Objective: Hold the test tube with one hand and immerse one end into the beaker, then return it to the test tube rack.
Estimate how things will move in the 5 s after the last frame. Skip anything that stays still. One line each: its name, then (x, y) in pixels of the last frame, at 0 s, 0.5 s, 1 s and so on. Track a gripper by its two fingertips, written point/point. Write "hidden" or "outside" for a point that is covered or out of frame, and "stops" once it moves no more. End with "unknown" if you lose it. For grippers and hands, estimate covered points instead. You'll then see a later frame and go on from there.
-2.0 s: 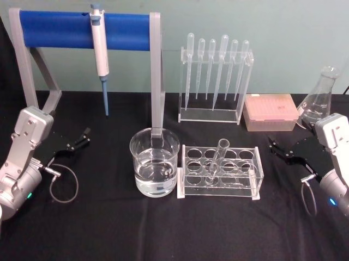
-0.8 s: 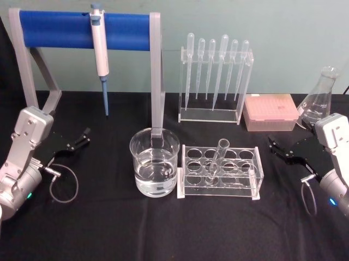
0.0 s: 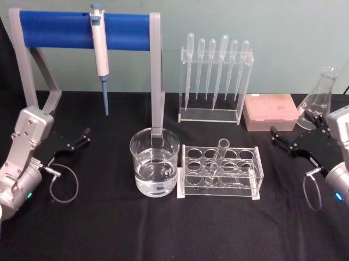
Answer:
glass test tube: (217, 161) (217, 161) (217, 161) (217, 161) (217, 161) (217, 161) (217, 161) (217, 161) (220, 158) (222, 149) (223, 132)
robot's right gripper: (273, 132)/(305, 115) (275, 128)/(306, 109) (268, 131)/(298, 110) (247, 171)/(267, 140) (224, 177)/(238, 142) (210, 171)/(224, 140) (205, 168)/(220, 137) (208, 162)/(217, 142) (212, 156)/(216, 148) (215, 146)/(218, 139) (216, 123)/(219, 116)

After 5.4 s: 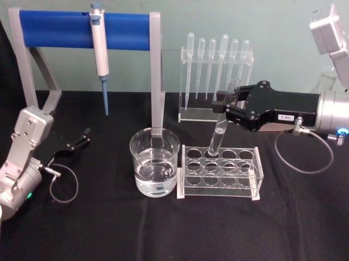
glass test tube: (224, 118) (228, 111) stops
robot's right gripper: (216, 109)/(219, 101) (220, 100)/(223, 93) stops

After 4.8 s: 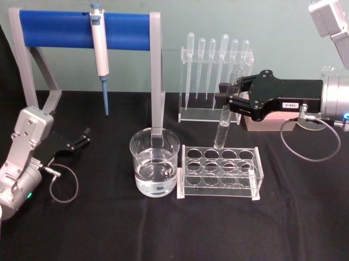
glass test tube: (228, 110) (228, 110) (228, 110) (228, 110) (228, 110) (225, 108) (203, 99) (170, 97) (157, 116) (156, 136) (157, 145)
robot's right gripper: (219, 101)/(222, 93) (219, 101)/(222, 93) (219, 101)/(222, 93) (219, 101)/(222, 93) (219, 101)/(222, 93) (219, 101)/(222, 93) (193, 88)/(196, 80) (157, 86)/(160, 78) (145, 108)/(147, 101) (146, 132)/(149, 124) (147, 140)/(150, 132)

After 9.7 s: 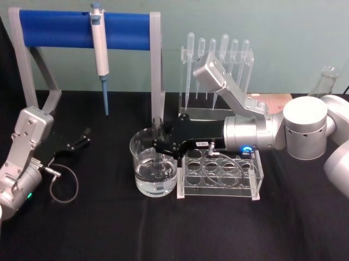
glass test tube: (158, 148) (158, 148) (158, 148) (158, 148) (158, 148) (158, 148) (158, 148) (158, 148) (158, 144) (162, 123) (182, 97)
robot's right gripper: (148, 144)/(151, 136) (148, 144)/(151, 136) (148, 144)/(151, 136) (148, 144)/(151, 136) (148, 144)/(151, 136) (148, 144)/(151, 136) (148, 144)/(151, 136) (148, 144)/(151, 136) (148, 143)/(151, 135) (150, 117)/(154, 109) (169, 84)/(172, 76)

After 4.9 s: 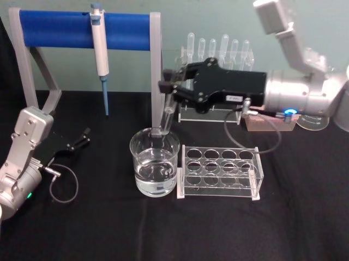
glass test tube: (172, 97) (220, 95) (236, 120) (228, 132) (226, 137) (224, 142) (221, 147) (220, 151) (219, 153) (220, 155) (220, 158)
robot's right gripper: (164, 88)/(167, 79) (212, 86)/(216, 77) (228, 112)/(231, 103) (220, 125)/(223, 116) (216, 130)/(220, 122) (214, 134)/(217, 125) (213, 140)/(217, 132) (212, 144)/(216, 136) (211, 147)/(215, 139) (208, 150)/(215, 135) (207, 151)/(222, 122)

